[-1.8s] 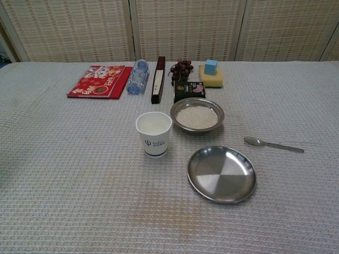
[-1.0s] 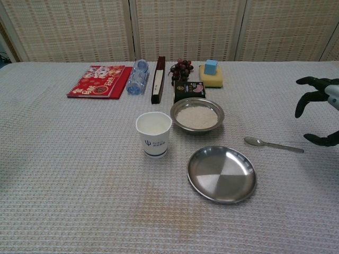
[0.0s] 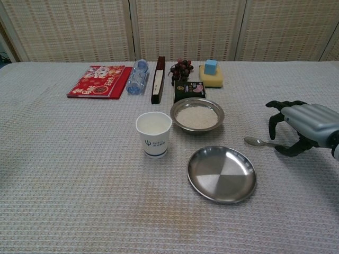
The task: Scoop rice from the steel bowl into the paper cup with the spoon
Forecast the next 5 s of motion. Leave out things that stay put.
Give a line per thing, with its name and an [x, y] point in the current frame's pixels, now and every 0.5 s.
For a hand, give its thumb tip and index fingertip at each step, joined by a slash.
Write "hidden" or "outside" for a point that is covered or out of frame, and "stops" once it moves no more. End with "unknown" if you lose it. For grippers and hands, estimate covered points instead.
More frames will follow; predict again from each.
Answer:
metal spoon: [273, 144] [273, 144] [273, 144] [274, 144] [274, 143] [273, 143] [273, 143] [280, 126] [265, 93] [227, 83] [211, 102]
five-fingered robot hand: [275, 147]/[273, 139] [274, 148]/[271, 141] [272, 150]/[270, 143] [271, 148]/[270, 142] [271, 147]/[270, 141] [271, 147]/[270, 141] [271, 147]/[269, 140] [279, 130]/[277, 123] [266, 96]/[264, 90] [232, 84]/[230, 79] [217, 101]/[213, 96]

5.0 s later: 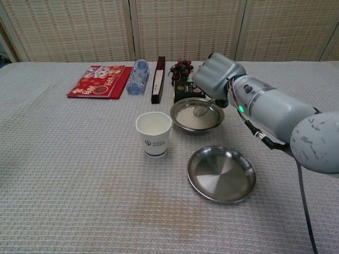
metal spoon: [210, 103] [205, 111] [213, 111] [219, 110] [207, 97] [188, 92] [173, 106] [166, 107] [166, 101] [181, 96] [246, 128]
five-fingered robot hand: [216, 102]/[212, 97] [207, 114]/[204, 108] [213, 113]/[211, 108] [219, 112]/[218, 107] [207, 99]/[205, 94] [188, 95]/[187, 89] [176, 109]/[173, 103] [171, 110]/[167, 104] [172, 102]/[166, 97] [183, 97]/[179, 92] [247, 131]/[244, 125]

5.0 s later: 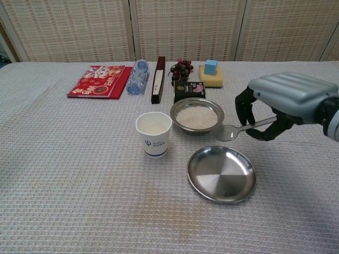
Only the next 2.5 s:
metal spoon: [246, 128] [228, 154] [216, 171] stops
five-fingered robot hand: [247, 131]/[244, 125] [228, 158]/[224, 151] [219, 169]/[208, 158] [262, 138]/[239, 96] outside outside

